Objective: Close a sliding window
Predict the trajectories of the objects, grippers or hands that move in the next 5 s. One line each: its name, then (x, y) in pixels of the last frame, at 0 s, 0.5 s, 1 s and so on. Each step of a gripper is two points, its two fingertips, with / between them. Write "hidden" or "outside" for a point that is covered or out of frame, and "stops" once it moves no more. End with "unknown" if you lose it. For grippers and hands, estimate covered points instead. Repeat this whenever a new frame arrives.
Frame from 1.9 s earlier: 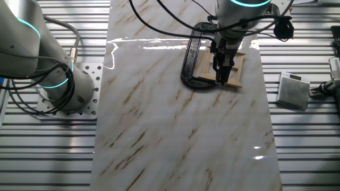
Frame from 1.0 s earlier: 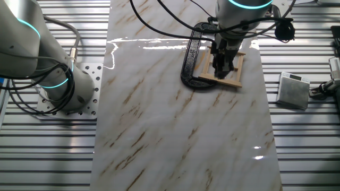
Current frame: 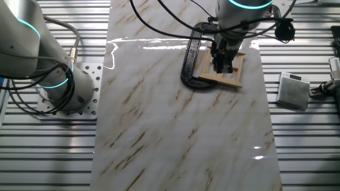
gripper: (216, 69)/(216, 69) (216, 69)/(216, 69) (216, 69)/(216, 69) (216, 69)/(216, 69) (216, 69)/(216, 69) (216, 69)/(216, 69) (216, 69)/(216, 69) (219, 66)/(219, 66) (231, 53)/(231, 53) (237, 44)/(237, 44) (236, 44)/(236, 44)

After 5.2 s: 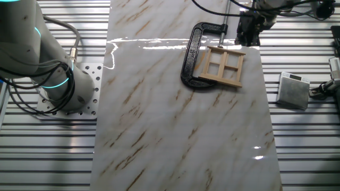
gripper: (236, 44)/(236, 44) (242, 38)/(242, 38) (244, 37)/(244, 37) (244, 41)/(244, 41) (238, 46)/(238, 46) (236, 50)/(236, 50) (236, 51)/(236, 51) (235, 51)/(235, 51) (239, 49)/(239, 49) (238, 51)/(238, 51) (239, 54)/(239, 54)

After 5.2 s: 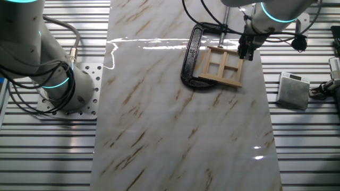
gripper: (239, 55)/(239, 55) (238, 56)/(238, 56) (235, 60)/(235, 60) (234, 60)/(234, 60) (234, 57)/(234, 62) (237, 49)/(235, 65) (239, 41)/(236, 66) (239, 39)/(236, 63) (238, 41)/(235, 61) stops

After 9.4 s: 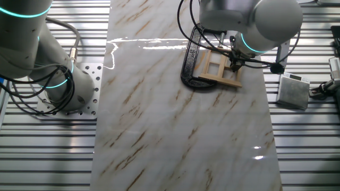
gripper: (235, 46)/(232, 66) (234, 48)/(232, 68) (232, 52)/(230, 71) (230, 54)/(228, 74) (235, 48)/(232, 69) (240, 40)/(237, 61) (240, 37)/(236, 57) (239, 36)/(236, 56) (239, 36)/(235, 56) (237, 37)/(233, 57) (236, 39)/(232, 58)

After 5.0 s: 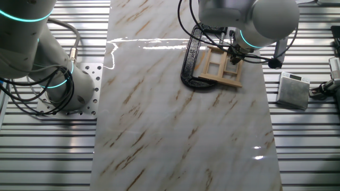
small wooden sliding window sash: (232, 66) (231, 67) (231, 68) (231, 70) (230, 72) stops
gripper: (236, 39)/(232, 58) (236, 40)/(232, 59) (235, 41)/(232, 61) (235, 43)/(232, 63) (234, 45)/(232, 65) (234, 48)/(232, 68) (234, 45)/(232, 66) (231, 48)/(233, 65) (228, 56)/(233, 66) (231, 62)/(231, 62) (233, 69)/(233, 69)

